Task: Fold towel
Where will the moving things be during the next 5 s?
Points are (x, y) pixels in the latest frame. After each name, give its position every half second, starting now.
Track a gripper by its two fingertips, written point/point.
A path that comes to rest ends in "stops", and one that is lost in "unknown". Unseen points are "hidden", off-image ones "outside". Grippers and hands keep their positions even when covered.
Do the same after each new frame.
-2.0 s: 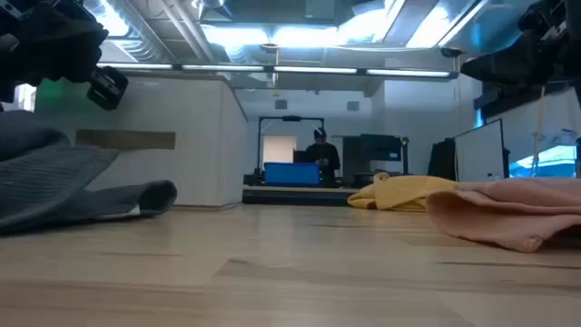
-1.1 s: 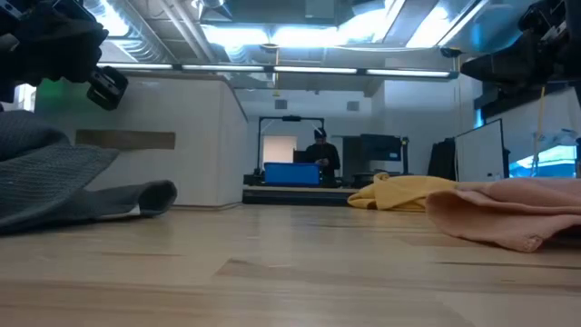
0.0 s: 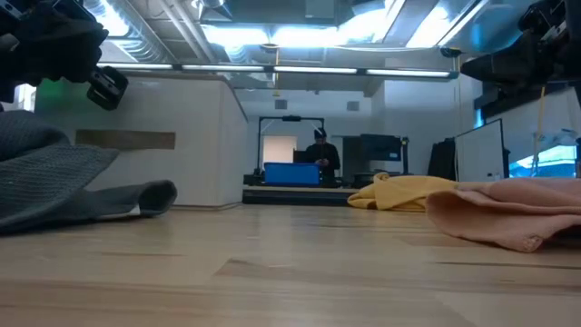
dark grey towel: (59, 180) (59, 180) (59, 180) (59, 180) (59, 180) (59, 180) (59, 180) (59, 180) (59, 180) (97, 167) (145, 152)
robot's left gripper: (99, 32)/(96, 30) (99, 32)/(96, 30) (117, 39)/(115, 38) outside outside outside outside (89, 91)/(77, 78) (94, 163)/(72, 161) (55, 170)/(49, 169) outside
robot's right gripper: (460, 69)/(460, 70) (460, 69)/(460, 70) (460, 69)/(460, 70) (461, 57)/(460, 59) (462, 42)/(461, 44) outside/(466, 0) (429, 24)/(428, 26) (421, 50)/(419, 52) (419, 69)/(418, 71) (419, 71)/(418, 73) outside

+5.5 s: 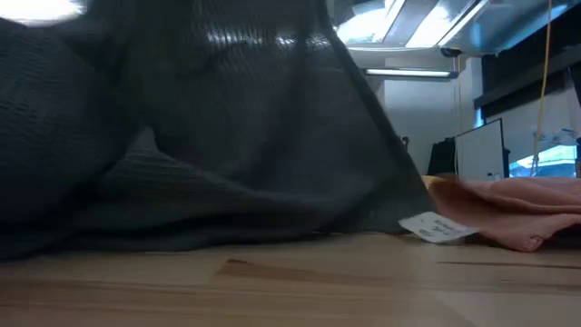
dark grey towel: (192, 136) (186, 141) (186, 141) (188, 139) (187, 134) (200, 132) (264, 133) (322, 114) (313, 114) (227, 118) (218, 129)
pink towel: (510, 212) (510, 212) (512, 212) (516, 213) (511, 207) (503, 196) (512, 208) (517, 209) stops
robot's right gripper: outside (430, 70)/(421, 84) (420, 181)/(411, 194) (409, 209)/(398, 223) (408, 218)/(406, 219) (404, 31)/(404, 31) outside outside outside outside outside

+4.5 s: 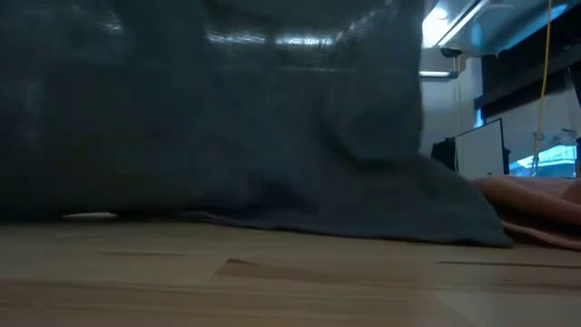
dark grey towel: (227, 118) (218, 129) (209, 145) (231, 191) (236, 207) (241, 205) (233, 205) stops
pink towel: (517, 209) (517, 209) (517, 209) (517, 209) (517, 209) (517, 209) (522, 208) (453, 158) (447, 157) (453, 174) (454, 181)
yellow towel: hidden hidden hidden hidden hidden hidden (436, 195) (512, 202) (531, 204) stops
robot's left gripper: outside outside outside (129, 127)/(128, 127) outside outside outside outside outside outside outside
robot's right gripper: outside outside (351, 85)/(351, 86) (345, 115)/(342, 120) (479, 68)/(454, 88) outside/(560, 179) (503, 229)/(490, 222) (423, 80)/(423, 79) (445, 74)/(445, 74) (456, 104)/(464, 100) (374, 68)/(379, 81)

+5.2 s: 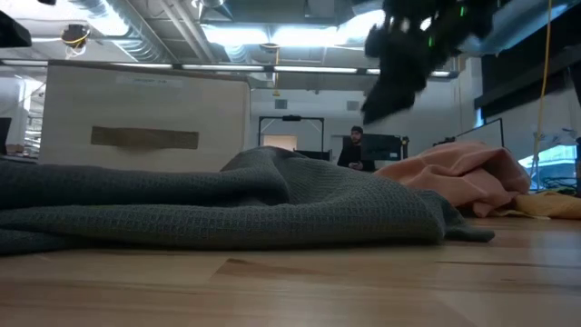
dark grey towel: (229, 204) (229, 204) (230, 199) (225, 173) (213, 135) (228, 118) (261, 114) (279, 111) (242, 110) (237, 111) (290, 133)
robot's left gripper: outside outside outside (39, 4)/(38, 3) outside outside outside outside outside outside outside
robot's right gripper: (360, 116)/(363, 127) (334, 166)/(331, 180) (327, 180)/(327, 183) (381, 43)/(380, 44) outside outside outside outside outside outside outside

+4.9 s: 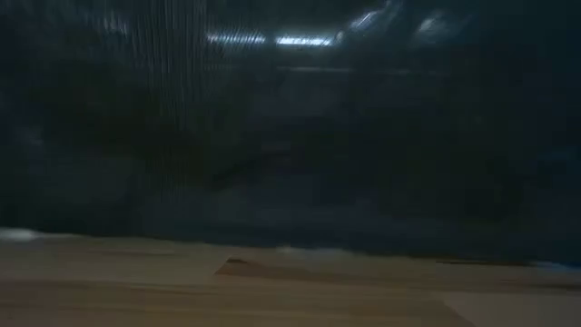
dark grey towel: (290, 125) (290, 163) (304, 173) (340, 163) (340, 189) (342, 196) (345, 202) (344, 202) (344, 190) (337, 183) (331, 196)
white fabric storage box: hidden hidden (145, 137) (145, 137) (145, 137) (138, 135) (130, 133) (133, 138) (136, 139) stops
robot's left gripper: outside outside outside outside (268, 59)/(268, 59) (231, 107)/(232, 108) (228, 103)/(228, 103) (246, 102)/(246, 102) (211, 65)/(211, 65) (221, 34)/(221, 34) (199, 74)/(199, 74)
robot's right gripper: outside outside outside outside (437, 26)/(437, 25) (435, 75)/(436, 75) (422, 101)/(423, 100) (413, 93)/(414, 93) (462, 60)/(462, 60) (486, 93)/(486, 93) (557, 107)/(556, 108)

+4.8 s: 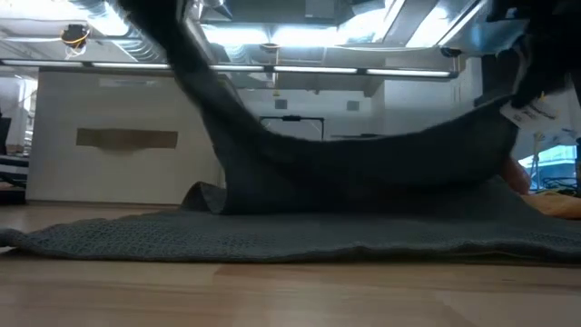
dark grey towel: (331, 193) (330, 201) (328, 209) (327, 217) stops
robot's left gripper: (193, 73)/(193, 73) (194, 71)/(194, 71) (160, 117)/(159, 117) (158, 134)/(152, 130) (162, 135)/(151, 127) (162, 134)/(152, 126) (127, 117)/(110, 101) (177, 152)/(164, 141) (158, 240)/(143, 242) (157, 241)/(143, 244) (162, 197)/(149, 192)
robot's right gripper: (518, 105)/(518, 105) outside outside outside outside outside outside outside outside outside/(579, 233) outside

